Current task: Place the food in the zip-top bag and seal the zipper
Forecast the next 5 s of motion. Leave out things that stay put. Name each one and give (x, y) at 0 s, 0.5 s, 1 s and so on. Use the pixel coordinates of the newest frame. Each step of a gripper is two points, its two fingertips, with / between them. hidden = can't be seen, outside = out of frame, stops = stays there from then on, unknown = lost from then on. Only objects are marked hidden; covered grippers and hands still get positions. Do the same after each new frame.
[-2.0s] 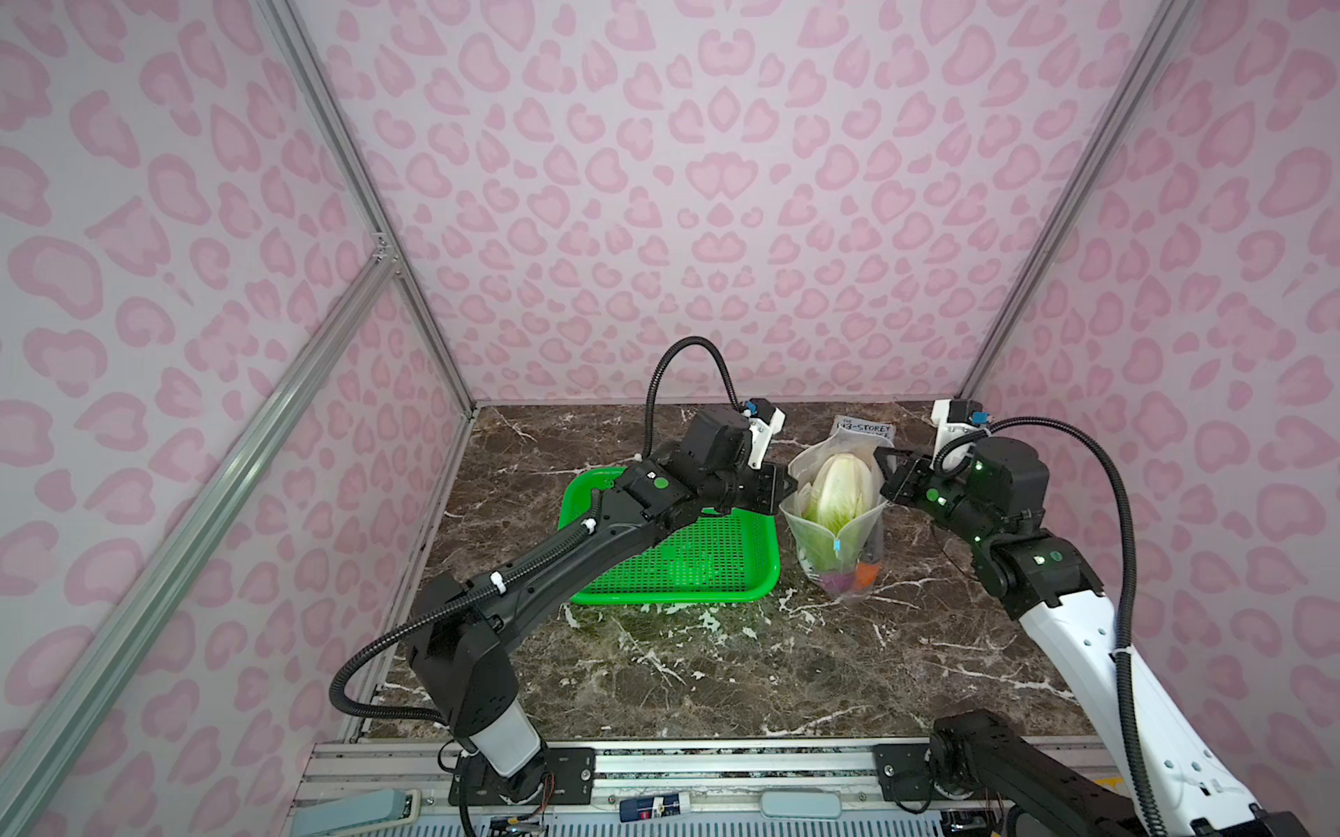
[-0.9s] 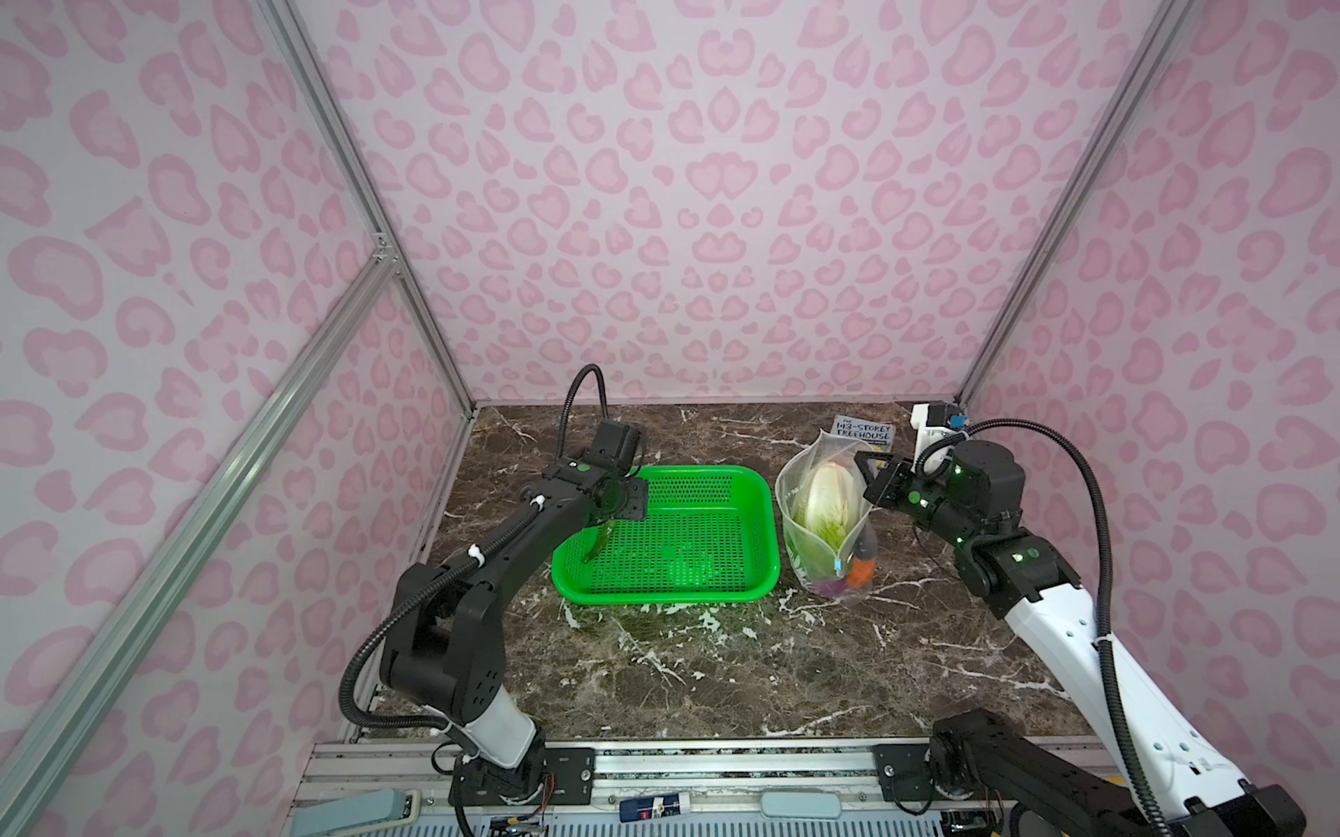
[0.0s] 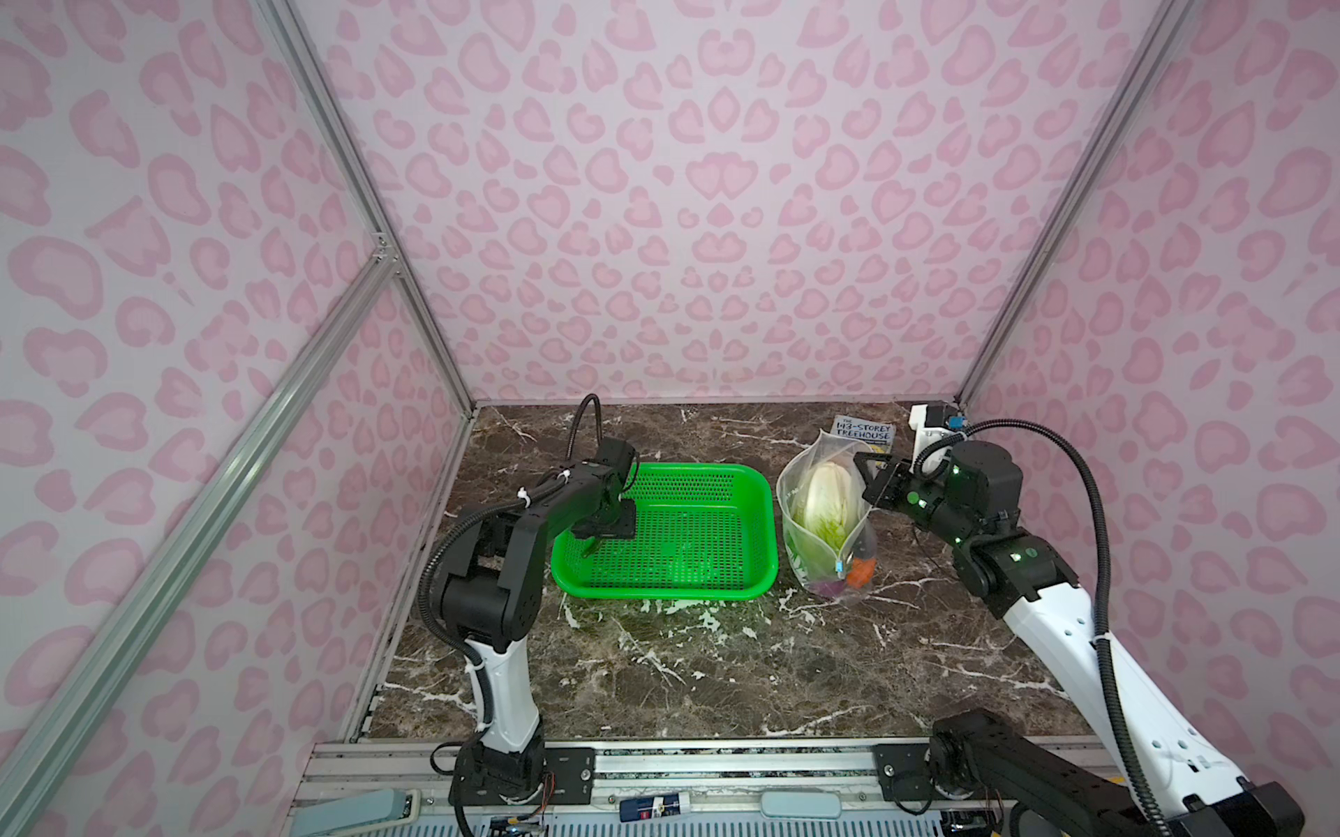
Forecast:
slender green pepper: (597, 538) (605, 531) (616, 519) (682, 491) (768, 474) (844, 479) (855, 495) (852, 517) (848, 540) stops
robot's left gripper: (593, 532)/(624, 532) (609, 531)/(619, 531) (613, 512)/(623, 511) (684, 485)/(694, 485) (771, 459)/(781, 461) (857, 478)/(867, 482) (851, 484)/(862, 488) (848, 503)/(859, 507) (839, 493)/(871, 504) (791, 478)/(830, 496) (740, 537)/(789, 565)
robot's right gripper: (856, 456)/(857, 456) (855, 457)/(857, 457) (856, 460)/(858, 461) (865, 480)/(866, 480) (876, 484)/(878, 485) (873, 479)/(874, 479) (874, 482)/(876, 482) (879, 481)/(881, 482) stops

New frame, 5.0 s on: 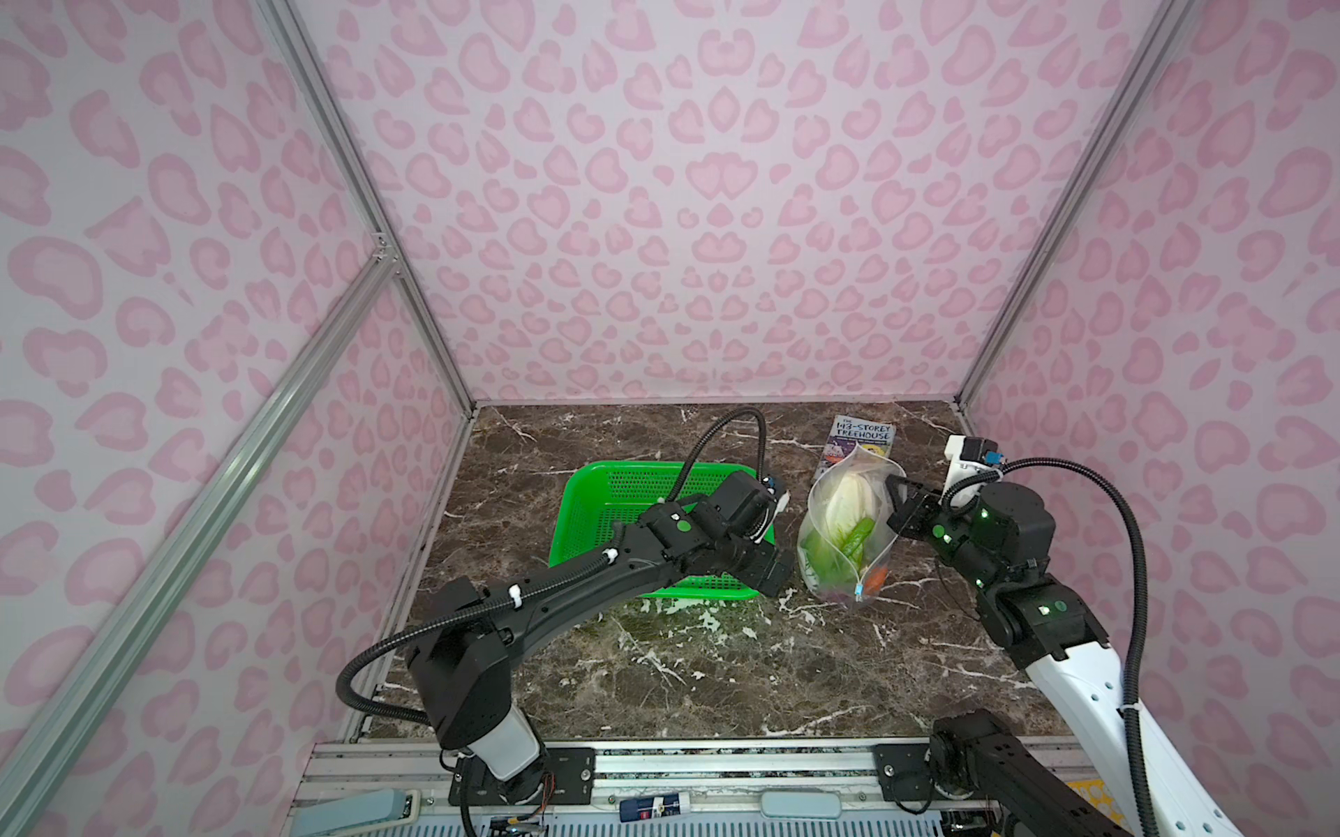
clear zip-top bag: (848, 525) (848, 527) (848, 527) (845, 526) (847, 519) (855, 515) (861, 511) (850, 513) (834, 515) (823, 514) (823, 513)
green plastic basket: (662, 529) (662, 529) (606, 498) (581, 486) stops
slender green pepper: (856, 536) (850, 548) (850, 548) (846, 542) (845, 530) (853, 527) (859, 522) (844, 521) (823, 521) (809, 522) (807, 525)
napa cabbage: (840, 529) (842, 529) (842, 529) (838, 528) (837, 521) (846, 516) (856, 508) (846, 511) (831, 518) (820, 521) (818, 523)
small orange pumpkin: (871, 578) (871, 578) (871, 578) (871, 575) (869, 572) (871, 571) (868, 573) (847, 577) (822, 581) (808, 581) (808, 580)
purple onion: (833, 588) (833, 588) (833, 588) (832, 588) (833, 585) hidden hidden hidden hidden (778, 561) (779, 562)
robot's left gripper: (742, 542)/(791, 571) (727, 545)/(773, 576) (672, 510)/(719, 528) (663, 478)/(715, 489) (754, 527)/(806, 558) (815, 537)/(867, 573) (847, 529)/(875, 547) (830, 504)/(834, 506) (784, 474)/(787, 478) (779, 513)/(782, 516) (787, 520)/(790, 523)
robot's right gripper: (889, 478)/(890, 478) (891, 480)/(893, 481) (891, 480)/(892, 481) (888, 480)/(889, 480) (887, 471)/(889, 472) (897, 460)/(899, 461) (905, 456)/(907, 457) (909, 453)/(911, 454) (884, 455)/(885, 456) (855, 462)/(898, 457) (818, 517)/(845, 478)

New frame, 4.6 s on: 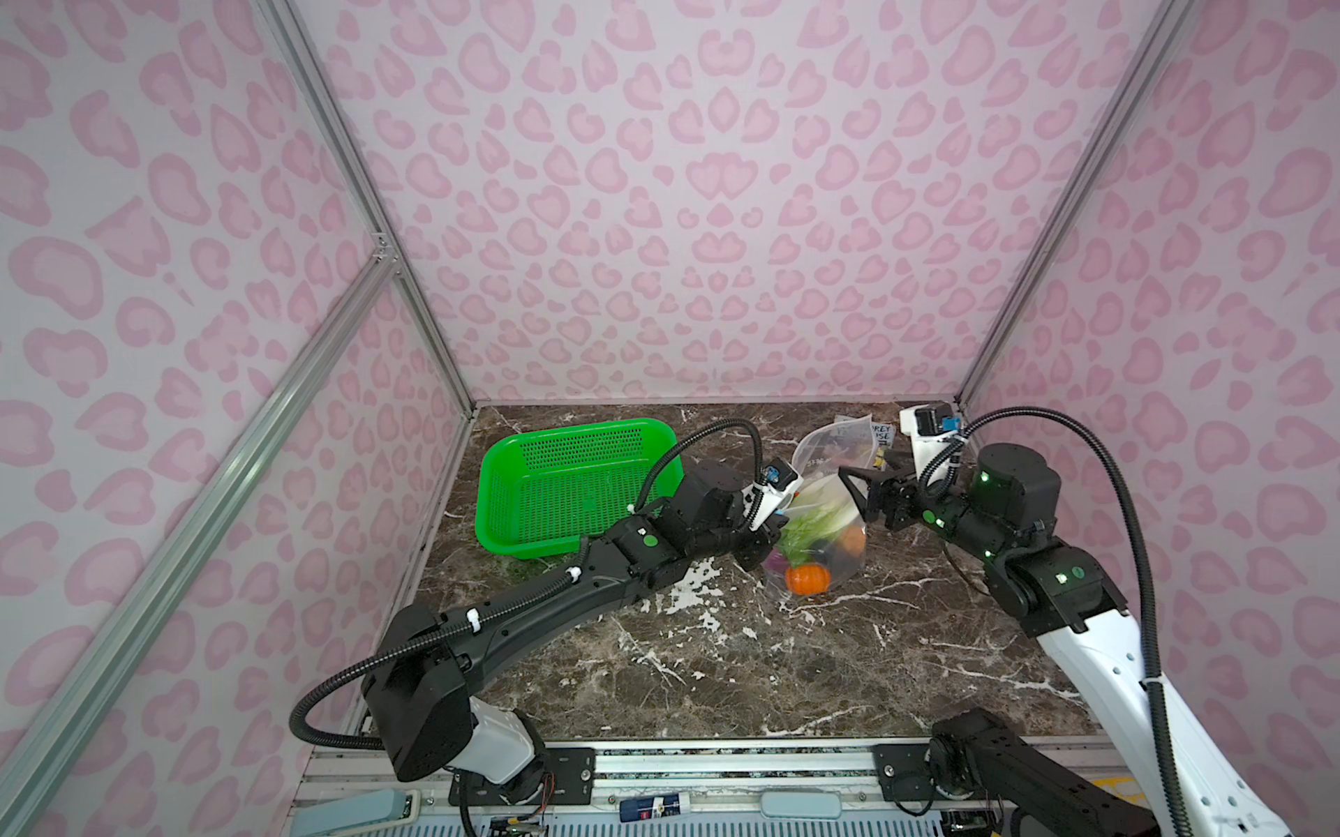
clear zip-top bag: (823, 513) (823, 513) (822, 513) (813, 518) (788, 523) (784, 523) (754, 524) (737, 530) (740, 537) stops
slender green pepper: (808, 523) (807, 525) (806, 528) (800, 529) (781, 525) (776, 522) (748, 512) (729, 511) (727, 518) stops
napa cabbage: (819, 521) (817, 523) (816, 526) (810, 528) (790, 529) (786, 529) (761, 524) (745, 524) stops
small orange pumpkin: (808, 580) (808, 580) (808, 580) (802, 584) (776, 586) (770, 586) (728, 567) (699, 563) (698, 576) stops
purple onion: (779, 561) (779, 562) (779, 563) (771, 564) (747, 559) (743, 555) (712, 537) (689, 533) (686, 547) stops
round tan-orange vegetable: (850, 540) hidden hidden hidden (824, 551) (823, 554) (785, 561) (759, 567) stops
dark eggplant: (831, 561) (831, 561) (831, 561) (824, 563) (800, 566) (798, 567) (756, 561) (727, 562) (724, 570) stops
robot's left gripper: (783, 516)/(786, 519) (788, 521)/(791, 524) (786, 518)/(789, 522) (777, 504)/(788, 517) (709, 474)/(752, 499) (745, 475)/(763, 489) (745, 465)/(746, 466) (742, 473)/(743, 474) (735, 484)/(736, 485) stops
robot's right gripper: (841, 470)/(883, 455) (803, 528)/(826, 486) (803, 509)/(806, 502) (802, 503)/(804, 500) (776, 469)/(777, 467) (775, 470)/(777, 468) (770, 483)/(772, 481) (743, 500)/(748, 495) (754, 465)/(773, 443) (728, 484)/(740, 458) (728, 478)/(734, 464)

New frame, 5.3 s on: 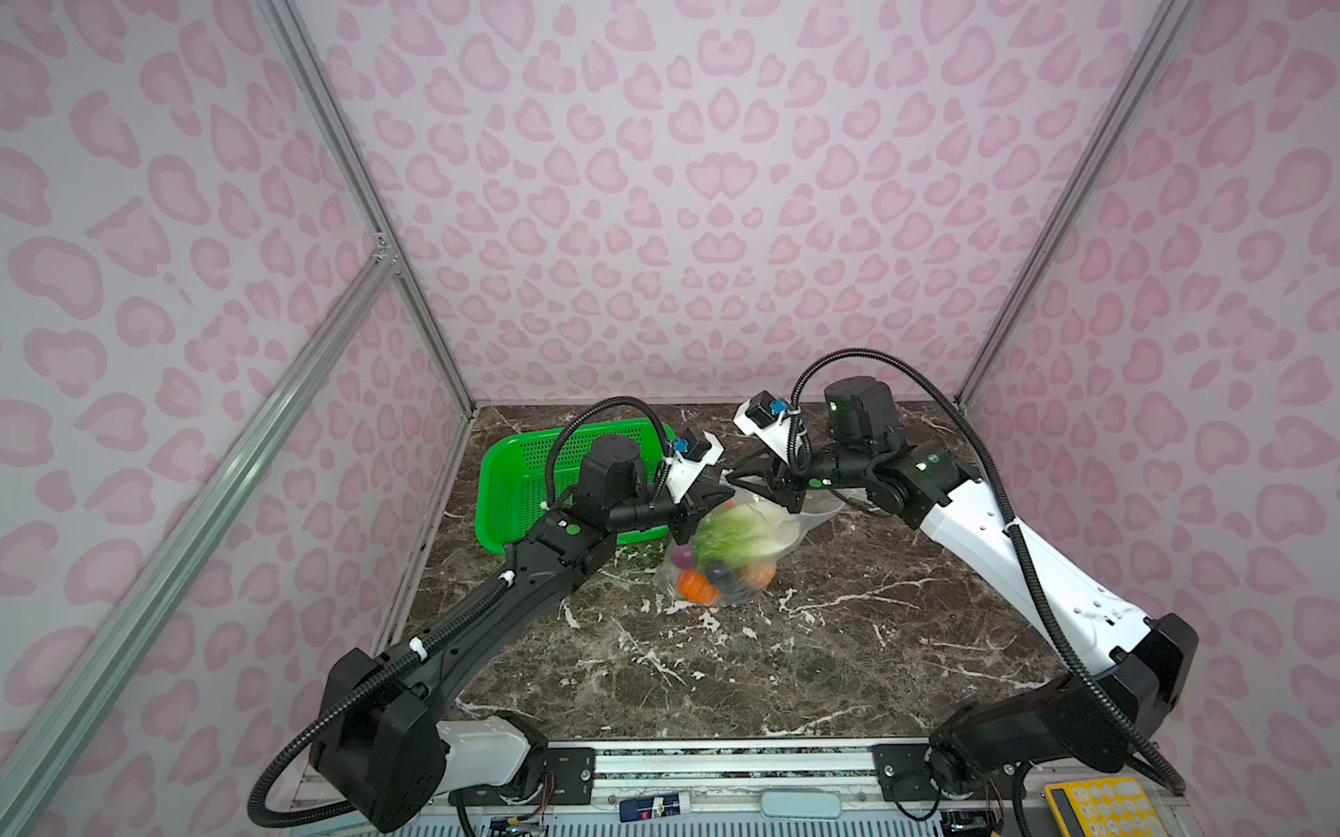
small orange pumpkin: (697, 586) (699, 588) (701, 590) (702, 596) (703, 602) (704, 609) stops
purple onion: (685, 557) (685, 557) (689, 559) (688, 564) (687, 569) (685, 576) stops
robot's left gripper: (733, 491)/(734, 492) (729, 484)/(729, 485) (733, 478)/(745, 496) (754, 480)/(755, 482) (748, 486)/(749, 487) (747, 486)/(747, 487) (734, 494)/(735, 495) (735, 468)/(744, 488) (738, 457)/(748, 474) stops
robot's right gripper: (728, 478)/(733, 466) (735, 479)/(737, 476) (744, 473)/(745, 470) (743, 469)/(744, 466) (759, 481)/(760, 478) (743, 473)/(744, 470) stops

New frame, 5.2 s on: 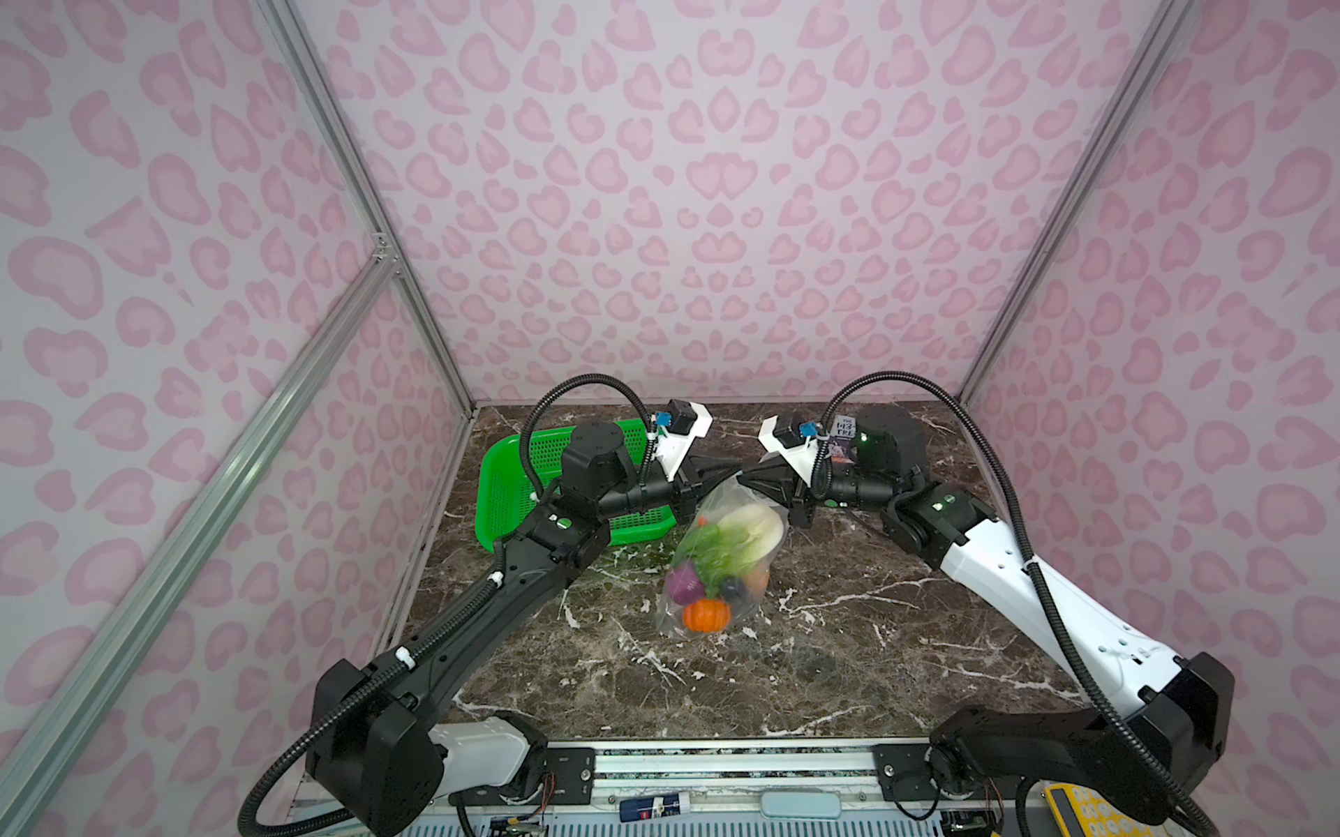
clear zip-top bag: (724, 557) (726, 545) (733, 539) (743, 537) (750, 535) (750, 534) (752, 532) (757, 536) (761, 541) (785, 566) (785, 580)
slender green pepper: (712, 536) (710, 522) (713, 514) (720, 512) (722, 511) (722, 511) (725, 509) (731, 512) (736, 516) (757, 538) (760, 555)
napa cabbage: (733, 540) (740, 541) (746, 543) (751, 544) (754, 544) (754, 544) (755, 544) (762, 548) (769, 552) (796, 571) (794, 584)
small orange pumpkin: (706, 615) (694, 598) (690, 588) (697, 584) (700, 582) (701, 582) (701, 582) (705, 583) (709, 586) (738, 615) (739, 638)
purple onion: (685, 584) (678, 564) (680, 553) (689, 550) (693, 548) (693, 548) (694, 548) (700, 550) (705, 552) (727, 580) (729, 598)
round tan-orange vegetable: (754, 575) (752, 581) (754, 586) (761, 590) (764, 592) (766, 592) (768, 592) (772, 594) (776, 596) (809, 620) (808, 644)
dark eggplant: (733, 590) (721, 584) (716, 581) (719, 580) (720, 580) (722, 580) (722, 578) (728, 581) (736, 585) (765, 614) (764, 634)
robot's left gripper: (737, 463)/(738, 464) (726, 457)/(727, 458) (696, 451)/(697, 451) (687, 446)/(688, 446) (681, 443)/(682, 444) (683, 444)/(683, 445) (705, 445)/(705, 445) (708, 446)/(709, 447) (716, 451)/(717, 452) (748, 484)/(749, 484) (706, 471)/(740, 483)
robot's right gripper: (742, 477)/(743, 474) (753, 477)/(754, 474) (776, 491)/(778, 489) (820, 507)/(822, 504) (851, 518)/(854, 516) (858, 521)/(860, 519) (827, 497)/(855, 471) (773, 511)/(797, 477) (793, 495)/(794, 493) (827, 518)/(829, 516) (805, 504)/(806, 503)

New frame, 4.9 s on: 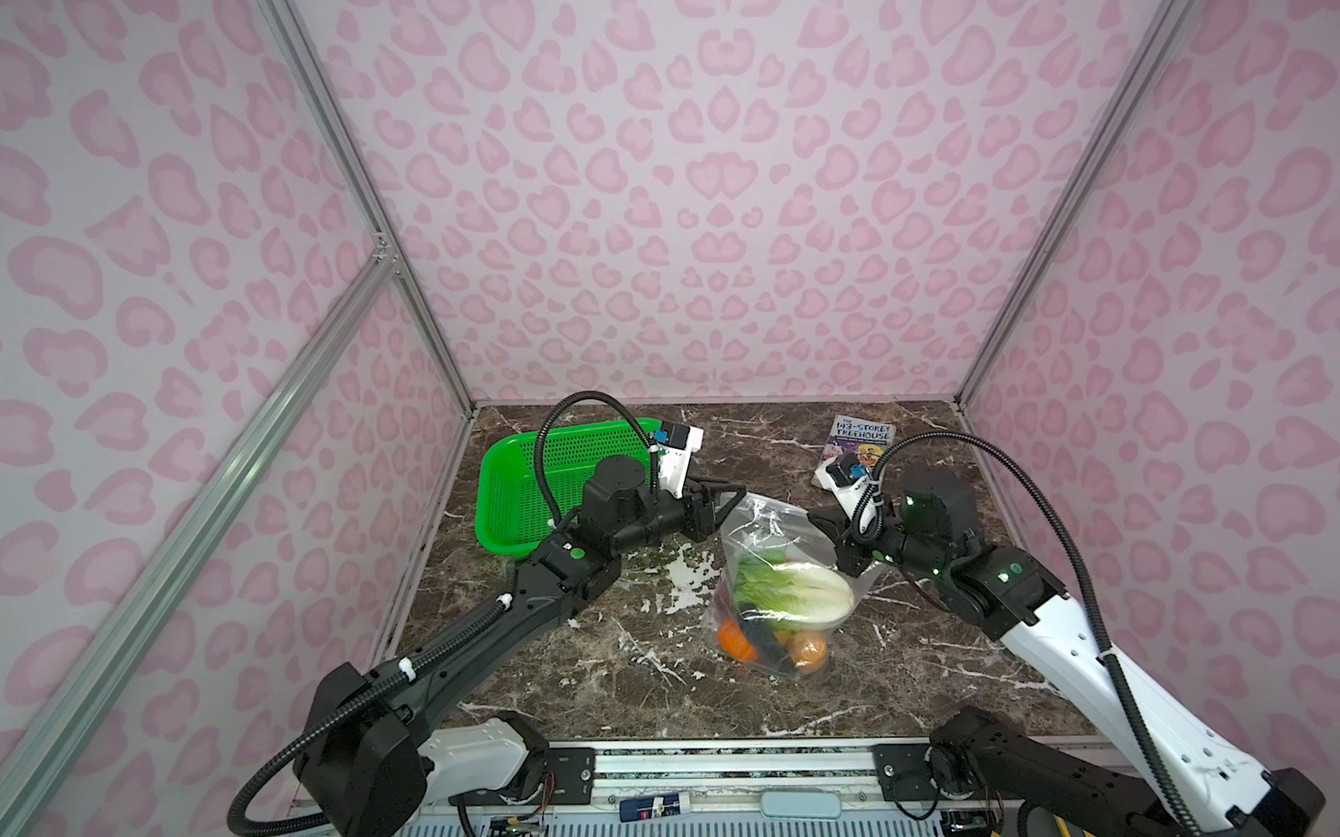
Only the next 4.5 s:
clear zip-top bag: (787, 586) (772, 549) stops
slender green pepper: (764, 559) (747, 524) (742, 515) stops
napa cabbage: (796, 592) (780, 542) (773, 528) stops
small orange pumpkin: (737, 640) (742, 606) stops
purple onion: (729, 603) (727, 575) stops
round tan-orange vegetable: (808, 649) (807, 604) (809, 591) stops
dark eggplant: (764, 640) (761, 577) (763, 561) stops
robot's left gripper: (729, 483)/(745, 490) (618, 467)/(668, 468) (569, 506)/(622, 498) (538, 504)/(592, 495) (525, 495)/(575, 488) (519, 509)/(566, 499) (529, 510)/(578, 508) (517, 508)/(567, 505) stops
robot's right gripper: (809, 516)/(810, 515) (777, 467)/(778, 467) (751, 451)/(787, 434) (844, 466)/(899, 458) (872, 511)/(928, 511) (875, 502)/(932, 503) (868, 509)/(922, 508) (881, 519)/(934, 522) (881, 506)/(934, 510) (881, 506)/(934, 510)

